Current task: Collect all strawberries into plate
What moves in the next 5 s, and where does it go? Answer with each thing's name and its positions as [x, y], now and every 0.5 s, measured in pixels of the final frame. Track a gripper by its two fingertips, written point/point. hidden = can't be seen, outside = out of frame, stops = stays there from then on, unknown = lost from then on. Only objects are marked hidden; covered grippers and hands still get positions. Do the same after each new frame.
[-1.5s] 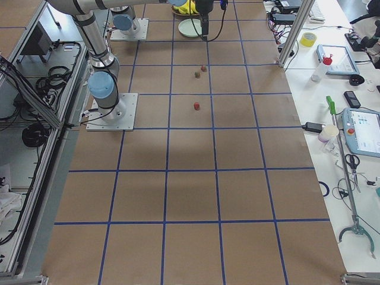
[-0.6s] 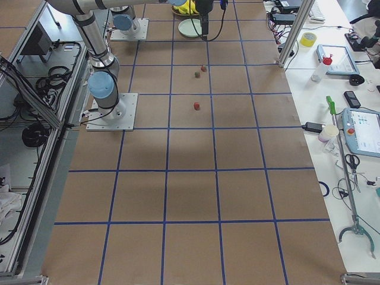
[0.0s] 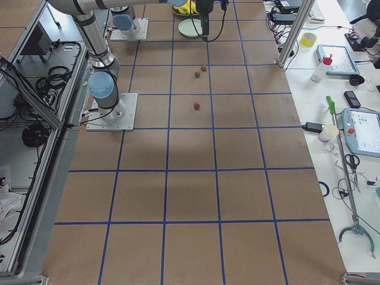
red strawberry: [204, 69] [204, 69] [204, 69] [204, 69] [204, 69] [204, 69] [204, 69] [204, 68] [203, 63] [202, 58] [201, 52]
robot's right gripper: [204, 28]/[205, 40] [204, 30]/[205, 41] [205, 32]/[206, 44] [206, 34]/[208, 46] [215, 41]/[215, 52] [213, 46]/[214, 57] [205, 58]/[207, 68] [202, 62]/[204, 71] [202, 66]/[203, 70] [205, 62]/[205, 66] [201, 51]/[201, 54]

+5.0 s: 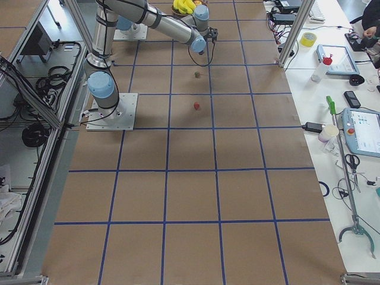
robot's right gripper: [201, 51]/[201, 55] [199, 46]/[198, 49] [199, 43]/[199, 51] [204, 45]/[205, 55] [203, 57]/[205, 67] [196, 69]/[197, 76] [196, 72]/[196, 76] [199, 65]/[199, 69] [195, 50]/[194, 54] [193, 49]/[192, 53] [196, 43]/[194, 54]

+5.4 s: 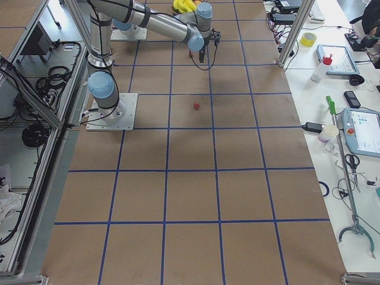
bright red strawberry: [197, 106] [197, 106] [197, 106] [197, 106] [198, 106] [200, 104] [201, 81] [200, 64] [198, 50] [198, 53] [198, 55]
robot's right gripper: [203, 51]/[201, 62] [201, 77]/[201, 88] [196, 94]/[197, 105] [193, 98]/[195, 109] [194, 102]/[195, 109] [198, 102]/[199, 106] [202, 81]/[202, 85] [200, 58]/[199, 63] [198, 47]/[197, 52] [197, 48]/[196, 52] [200, 40]/[198, 50]

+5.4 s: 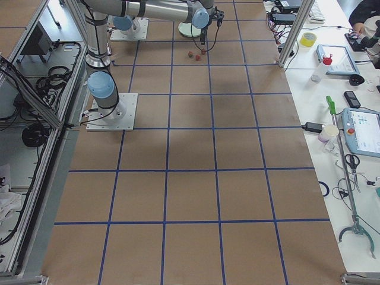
red strawberry: [203, 52] [203, 52] [203, 52] [203, 52] [203, 52] [203, 52] [203, 52] [203, 52] [204, 50] [206, 41] [208, 33]
robot's left gripper: outside outside/[197, 1] [202, 5]/[203, 11] [208, 15]/[209, 22] [208, 30]/[209, 37] [205, 39]/[205, 46] [203, 45]/[204, 52] [201, 47]/[202, 54] [201, 51]/[201, 54] [202, 50]/[202, 53] [207, 38]/[208, 40]
robot's right gripper: [205, 34]/[203, 45] [204, 29]/[204, 40] [202, 26]/[202, 37] [200, 26]/[201, 38] stops

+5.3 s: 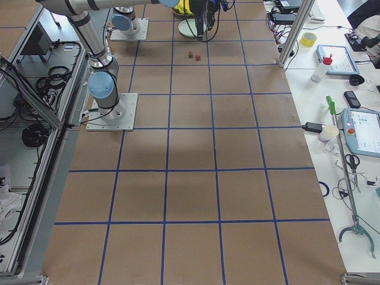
red strawberry: [209, 28] [203, 28] [197, 28] stops
robot's left gripper: [208, 28]/[208, 31] [199, 23]/[200, 25] [192, 25]/[193, 28] [197, 19]/[199, 25] [205, 25]/[206, 31] [205, 37]/[205, 44] [201, 48]/[201, 54] [199, 52]/[199, 58] [198, 54]/[198, 58] [198, 55]/[198, 58] [204, 49]/[204, 51]

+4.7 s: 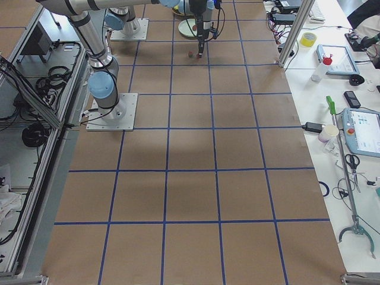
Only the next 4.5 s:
bright red strawberry: [198, 56] hidden hidden hidden hidden hidden [188, 32] stops
robot's left gripper: [199, 55]/[199, 57] [209, 40]/[210, 42] [210, 20]/[210, 22] [199, 22]/[198, 24] [197, 24]/[196, 27] [201, 22]/[201, 29] [198, 35]/[200, 41] [194, 46]/[195, 52] [192, 49]/[193, 54] [189, 50]/[190, 56]

